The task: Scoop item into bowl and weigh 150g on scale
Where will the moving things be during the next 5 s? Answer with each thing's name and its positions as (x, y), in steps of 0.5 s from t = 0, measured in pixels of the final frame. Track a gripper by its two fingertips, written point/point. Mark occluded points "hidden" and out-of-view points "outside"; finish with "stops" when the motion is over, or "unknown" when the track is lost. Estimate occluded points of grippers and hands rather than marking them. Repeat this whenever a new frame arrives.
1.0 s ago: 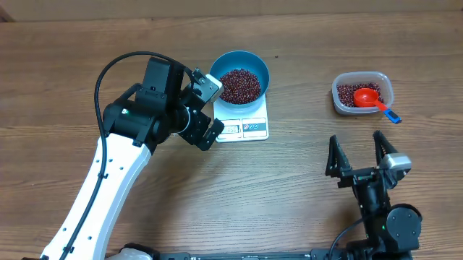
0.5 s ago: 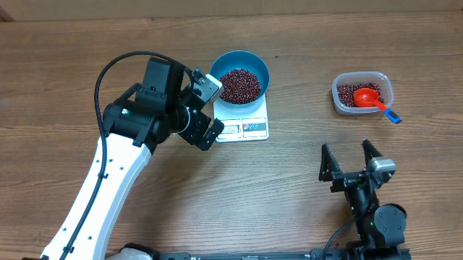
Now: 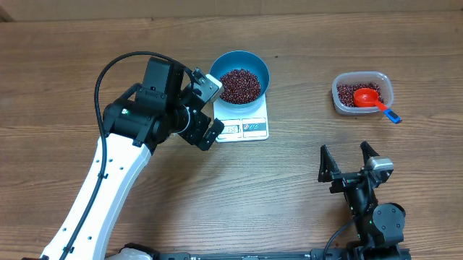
robot's left gripper: (192, 106)/(222, 129) (191, 112)/(221, 134) (174, 94)/(209, 116) (140, 126)/(180, 139) (137, 145)/(176, 153) (131, 151)/(170, 154) stops

